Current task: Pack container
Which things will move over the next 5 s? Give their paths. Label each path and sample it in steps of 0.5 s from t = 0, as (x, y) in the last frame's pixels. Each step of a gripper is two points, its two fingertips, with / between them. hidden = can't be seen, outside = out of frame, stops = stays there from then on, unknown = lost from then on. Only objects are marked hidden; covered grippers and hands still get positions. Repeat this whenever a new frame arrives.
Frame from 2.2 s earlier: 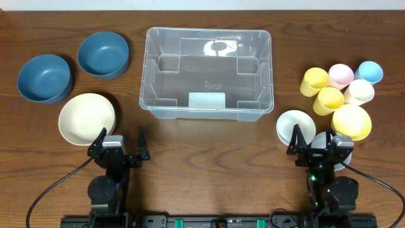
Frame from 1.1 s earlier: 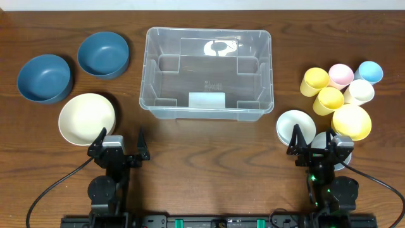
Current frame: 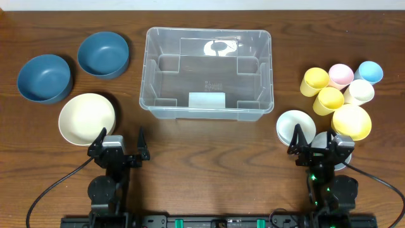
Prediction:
small white bowl: (296, 129) (296, 129) (296, 129) (296, 129) (296, 129) (296, 129) (295, 128) (289, 125) (285, 125) (285, 134) (281, 128)
robot's right gripper: (297, 125)/(327, 129) (299, 125)/(331, 128) (312, 137)/(352, 143) (318, 136)/(358, 145) (314, 113)/(350, 126) (296, 119)/(326, 127) (293, 116)/(317, 122) (296, 121)/(309, 124) (301, 126)/(301, 126) (301, 142)/(301, 142) (301, 148)/(301, 148)

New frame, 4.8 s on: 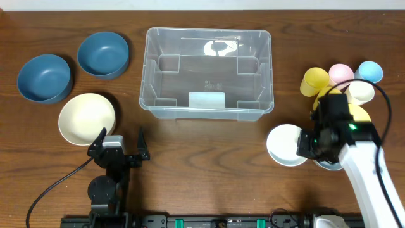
small white bowl: (287, 145) (272, 101) (257, 66) (240, 62) (234, 62) (235, 64) stops
robot's right gripper: (306, 150)/(306, 150) (296, 120)/(296, 120) (269, 57)/(269, 57) (251, 52)/(251, 52) (246, 58)/(253, 55) (233, 59)/(248, 52) (252, 55)/(273, 52) (325, 113)/(352, 121) (344, 152)/(362, 173) (338, 154)/(348, 175) (331, 155)/(336, 163)

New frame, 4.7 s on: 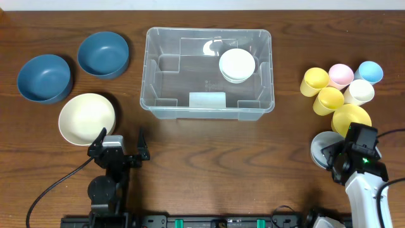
small grey bowl: (330, 151) (321, 146) (302, 131) (270, 106) (244, 67) (233, 51) (233, 58) (236, 62) stops
robot's right gripper: (332, 152)/(341, 169) (331, 160)/(331, 161) (305, 158)/(305, 158) (270, 142)/(270, 142) (268, 54)/(268, 54) (247, 52)/(247, 52) (253, 56)/(253, 56) (239, 62)/(256, 64) (243, 40)/(270, 41) (364, 87)/(393, 106) (391, 122)/outside

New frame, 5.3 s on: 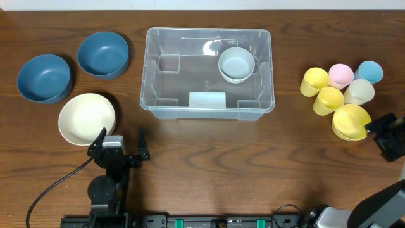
small yellow bowl: (351, 122) (351, 122) (351, 127) (326, 135) (298, 115) (268, 89) (243, 68) (240, 66) (237, 64) stops
robot's right gripper: (370, 135)/(383, 154) (355, 138)/(364, 152) (356, 143)/(358, 146) (340, 152)/(340, 152) (296, 149)/(296, 149) (263, 140)/(263, 140) (268, 52)/(268, 52) (255, 50)/(255, 50) (241, 60)/(255, 61) (244, 54)/(265, 55) (336, 77)/(363, 91)

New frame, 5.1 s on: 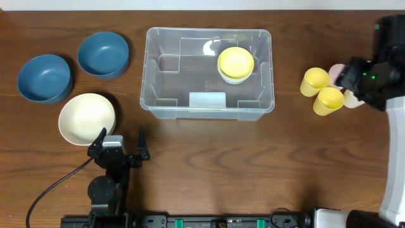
yellow cup: (328, 101) (328, 101) (327, 103) (325, 106) (317, 114) (299, 98) (261, 63) (241, 83) (229, 95) stops
robot's right gripper: (348, 82)/(374, 97) (344, 93)/(362, 108) (328, 110)/(339, 120) (334, 113)/(334, 113) (325, 129)/(325, 129) (317, 102)/(317, 102) (265, 57)/(265, 57) (238, 84)/(238, 84) (240, 94)/(240, 94) (233, 95)/(245, 93) (229, 73)/(249, 71)

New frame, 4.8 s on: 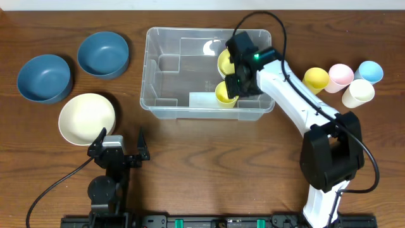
yellow cup: (315, 82) (315, 82) (315, 82) (315, 82) (310, 83) (309, 77) (265, 53) (239, 75) (228, 87) (228, 90) (227, 92)
robot's right gripper: (231, 90)/(248, 88) (267, 60)/(290, 62) (317, 66)/(336, 75) (316, 79)/(329, 89) (319, 91)/(319, 91) (321, 82)/(321, 82) (274, 55)/(274, 55) (241, 81)/(241, 81) (238, 86)/(238, 86) (229, 86)/(247, 86) (244, 62)/(270, 64)

